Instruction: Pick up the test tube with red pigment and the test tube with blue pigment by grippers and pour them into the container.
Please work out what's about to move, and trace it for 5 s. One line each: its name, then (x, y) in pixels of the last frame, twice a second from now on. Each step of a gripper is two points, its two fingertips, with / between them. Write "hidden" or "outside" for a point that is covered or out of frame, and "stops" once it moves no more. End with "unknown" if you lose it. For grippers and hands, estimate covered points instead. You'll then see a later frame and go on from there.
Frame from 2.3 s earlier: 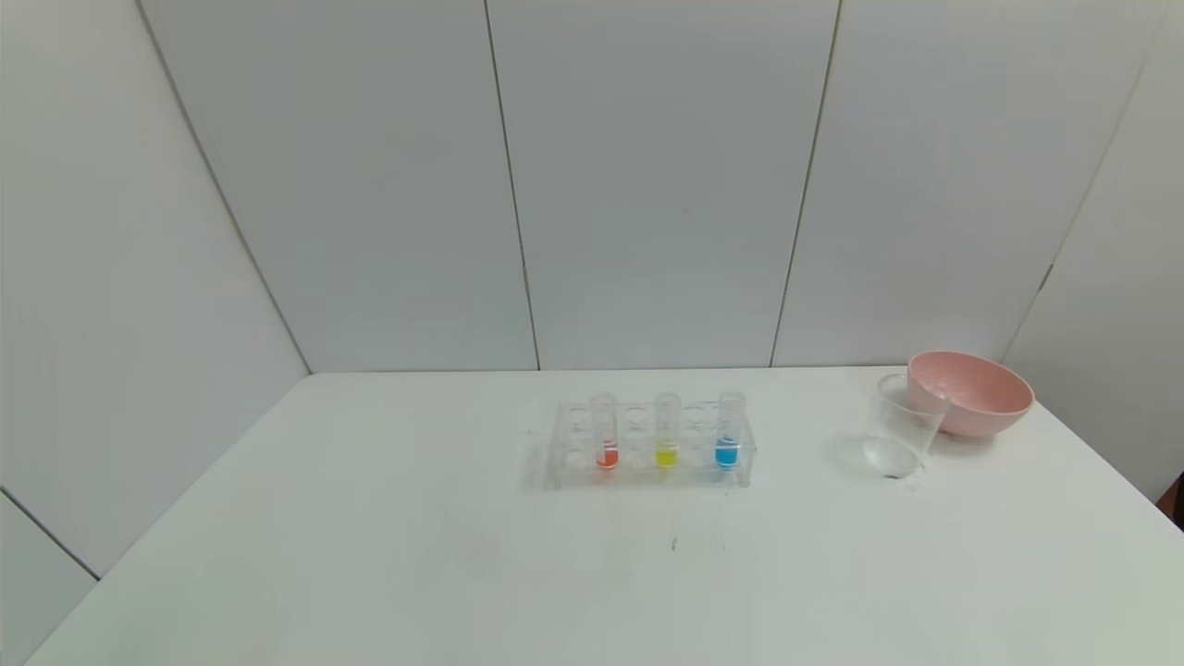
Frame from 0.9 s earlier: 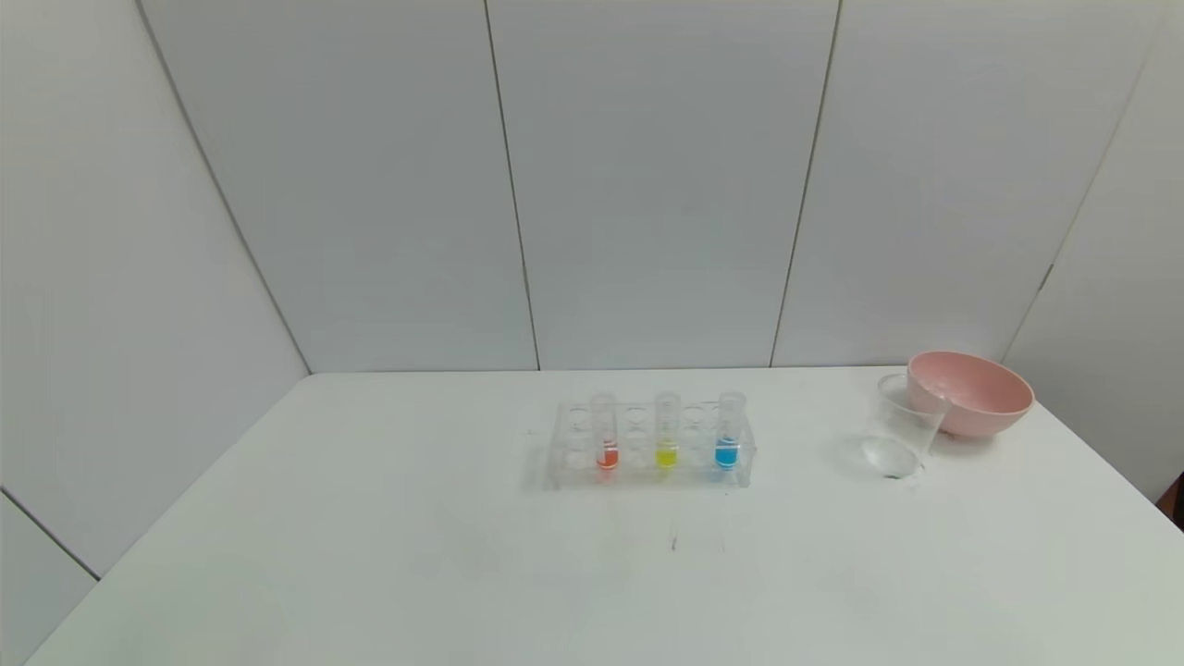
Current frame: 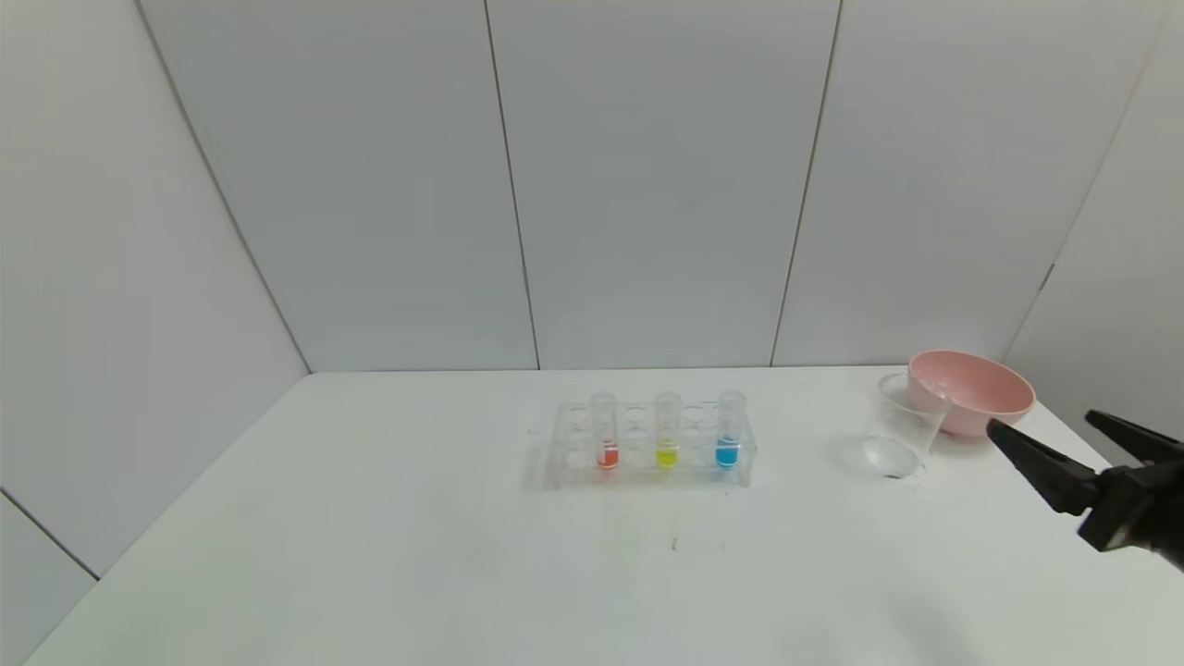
robot's right gripper: (989, 427)/(1083, 418) (897, 457)/(982, 438) (784, 508)/(877, 478) (649, 526)/(751, 490) (572, 504)/(671, 468) (556, 461)/(643, 433) (559, 423)/(638, 403) (571, 409)/(646, 393) (591, 407)/(635, 398) (602, 404)/(621, 399) (599, 395)/(620, 390)

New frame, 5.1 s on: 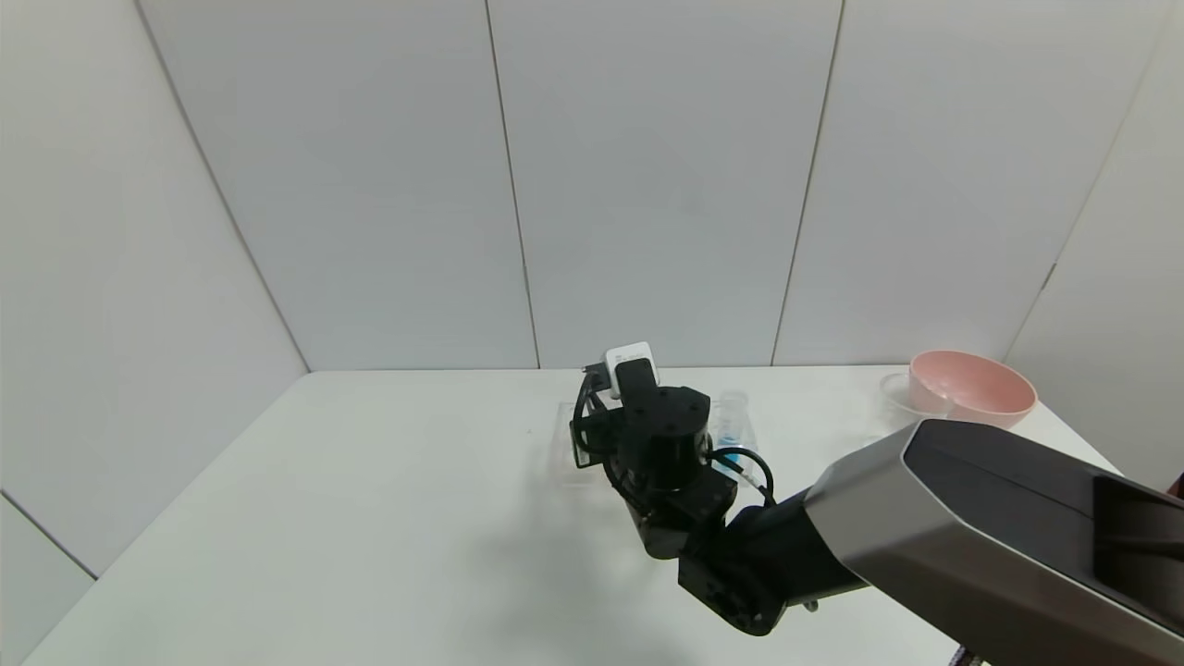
test tube with red pigment: hidden hidden hidden (738, 472) (888, 429) (975, 389) (1029, 352) (1003, 348) (975, 356) (992, 359) (1006, 363)
robot's right gripper: (599, 384)/(619, 380) (594, 351)/(616, 347) (598, 391)/(619, 383) (719, 444)/(737, 431) (883, 402)/(897, 391) (966, 363)/(981, 354) (1018, 327)/(1033, 320) (976, 331)/(989, 322) (951, 338)/(961, 327) (969, 353)/(973, 338) (979, 365)/(981, 348)

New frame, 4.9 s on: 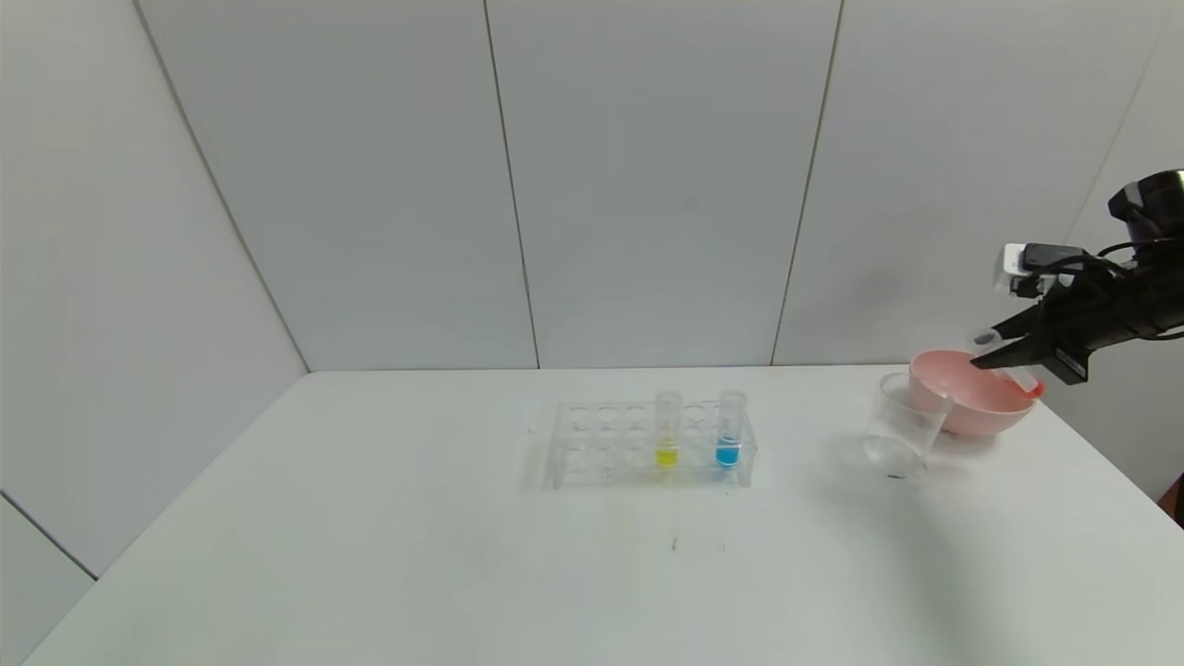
robot's right gripper: (977, 361)/(979, 344) (976, 375)/(977, 357) (961, 374)/(961, 356) (950, 375)/(950, 357) (952, 376)/(952, 357) (968, 375)/(966, 355) (963, 376)/(961, 357) (972, 374)/(968, 355) (961, 378)/(957, 358) stops

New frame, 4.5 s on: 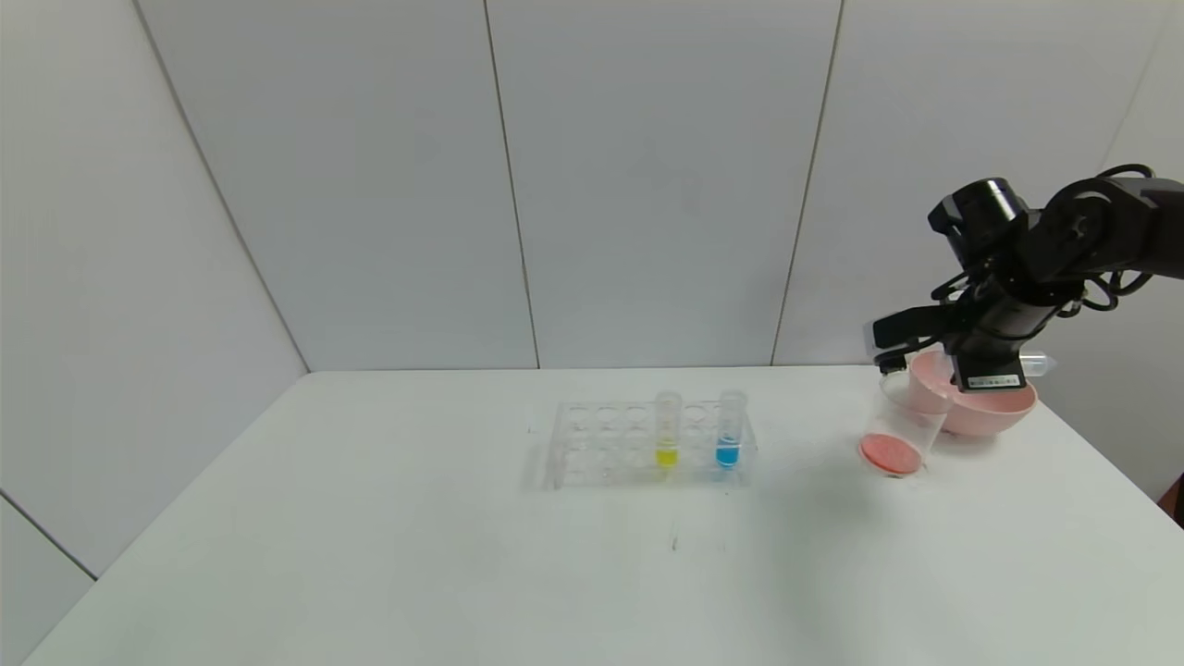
test tube with red pigment: (993, 366) (998, 363) (951, 323) (892, 273) (879, 274) (926, 307) (967, 315) (1007, 321) (975, 353) (960, 387) (958, 394)
robot's right gripper: (958, 377)/(953, 357) (963, 374)/(960, 354) (893, 354)/(897, 336) (867, 251)/(879, 240) (866, 242)/(881, 239) (924, 275)/(943, 273) (966, 284)/(985, 285) (1006, 292)/(1025, 291) (986, 312)/(1014, 312) (971, 311)/(1024, 312) (948, 349)/(1016, 352)

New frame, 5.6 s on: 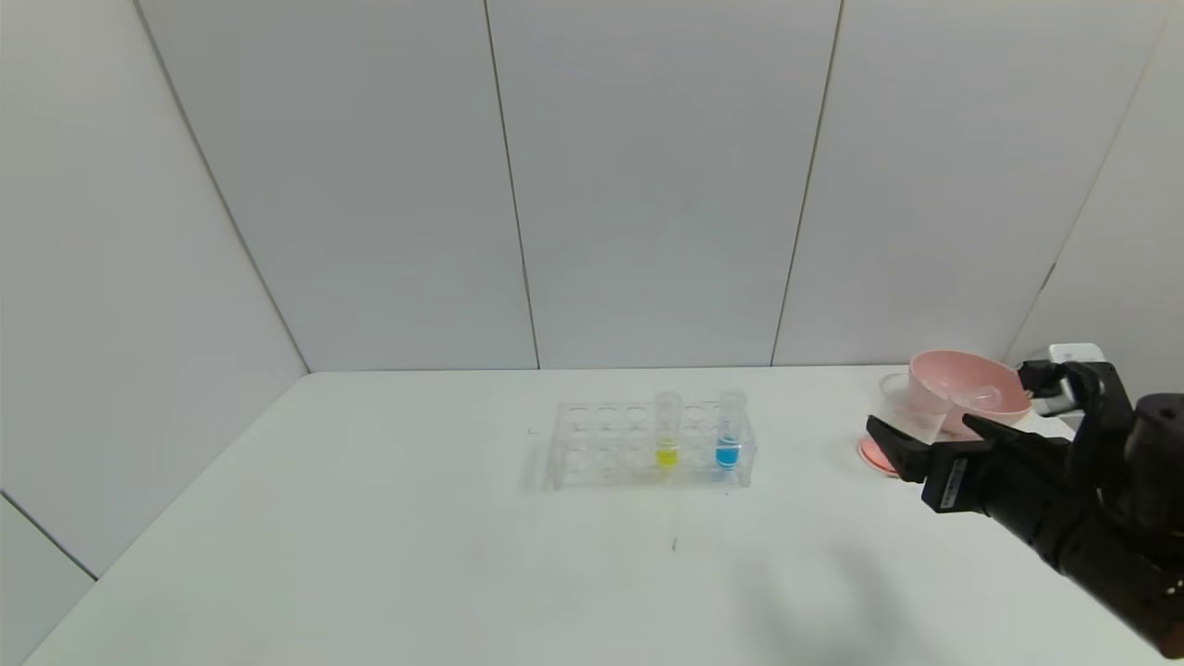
test tube with blue pigment: (729, 431) (729, 431) (729, 431) (729, 431) (729, 431) (729, 431) (729, 431) (729, 431) (729, 428) (734, 411) (741, 390)
robot's right gripper: (879, 422)/(971, 420) (778, 438)/(874, 432) (720, 438)/(806, 432) (709, 410)/(788, 406) (697, 404)/(772, 399) (697, 403)/(772, 399) (698, 405)/(773, 401) (714, 403)/(756, 401) (725, 400)/(747, 398) (726, 386)/(748, 383) (731, 358)/(755, 356)

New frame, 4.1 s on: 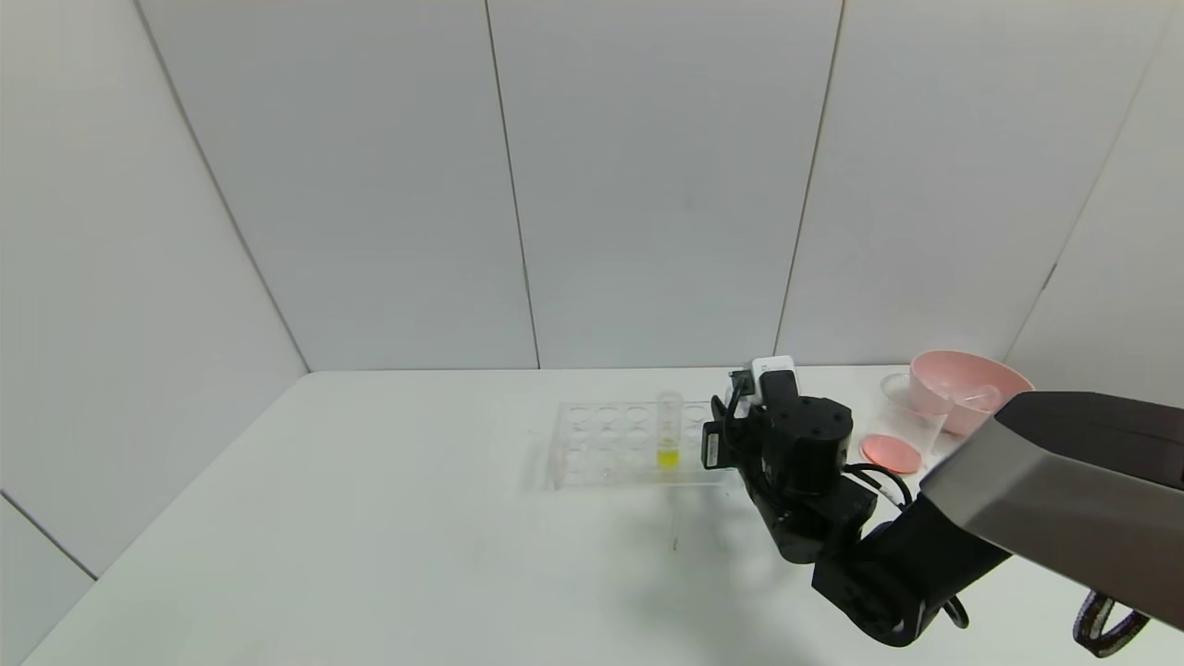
test tube with blue pigment: (729, 427) (736, 406) (749, 388) (801, 401) (877, 411) (1001, 412) (1027, 397) (1001, 373) (986, 363) (996, 363) (1006, 363)
robot's right gripper: (725, 397)/(747, 395) (725, 379)/(748, 376) (732, 357)/(756, 355) (741, 374)/(764, 369) (863, 383)/(881, 377) (983, 390)/(998, 384) (1012, 380)/(1025, 371) (964, 358)/(975, 347) (956, 354)/(966, 342) (960, 354)/(967, 338) (969, 363)/(975, 345)

